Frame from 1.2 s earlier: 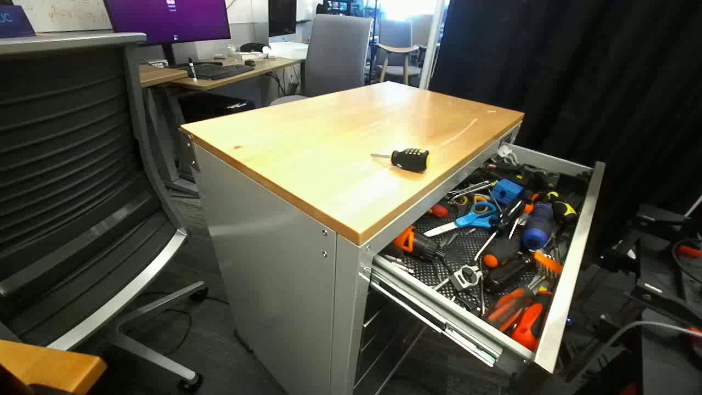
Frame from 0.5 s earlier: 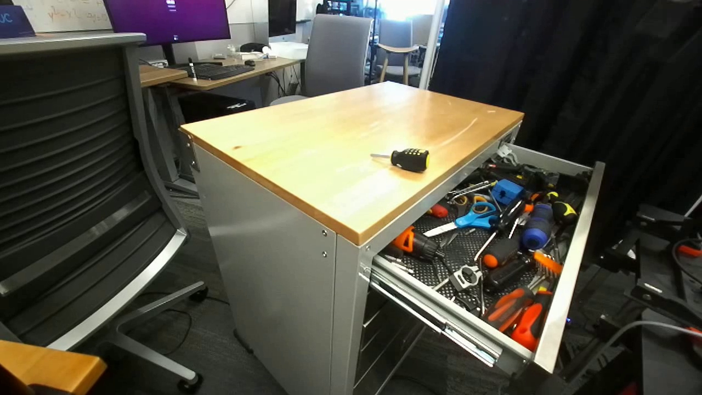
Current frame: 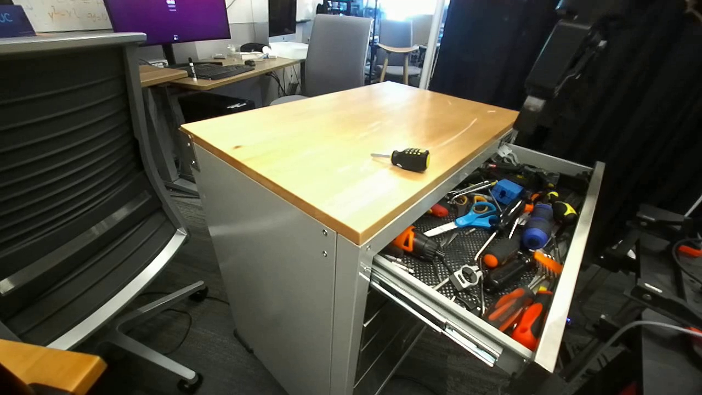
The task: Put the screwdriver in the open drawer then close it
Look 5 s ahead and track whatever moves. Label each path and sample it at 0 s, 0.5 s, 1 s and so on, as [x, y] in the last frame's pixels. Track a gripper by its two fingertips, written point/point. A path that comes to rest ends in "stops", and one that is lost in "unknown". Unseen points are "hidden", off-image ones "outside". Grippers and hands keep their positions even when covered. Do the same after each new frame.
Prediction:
stubby black and yellow screwdriver: [405, 159] [405, 159] [401, 160] [412, 163] [445, 190] [486, 237] [500, 252] [500, 252] [494, 249] [462, 233] [433, 219]
metal tool drawer: [491, 248] [491, 248] [491, 248] [491, 248] [491, 248] [491, 248] [491, 248] [491, 248] [485, 245] [457, 231] [431, 218]
gripper: [538, 125]/[520, 133] [442, 145]/[422, 166] [394, 160]/[378, 177] [394, 162]/[385, 169] [446, 179]/[437, 185] [505, 218]/[490, 234] [531, 223]/[509, 248] [652, 274]/[650, 310] [593, 292]/[589, 302] [524, 276]/[524, 277] [475, 273]/[475, 273]

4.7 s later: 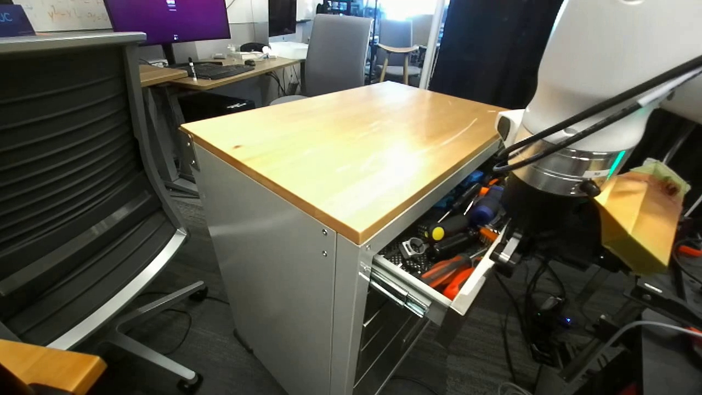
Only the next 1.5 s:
stubby black and yellow screwdriver: [450, 226] [430, 217] hidden hidden
metal tool drawer: [445, 225] [422, 213] [398, 201] [398, 201]
gripper: [503, 272]/[503, 273] [460, 267]/[459, 267] [413, 243]/[413, 243] [431, 231]/[417, 245]

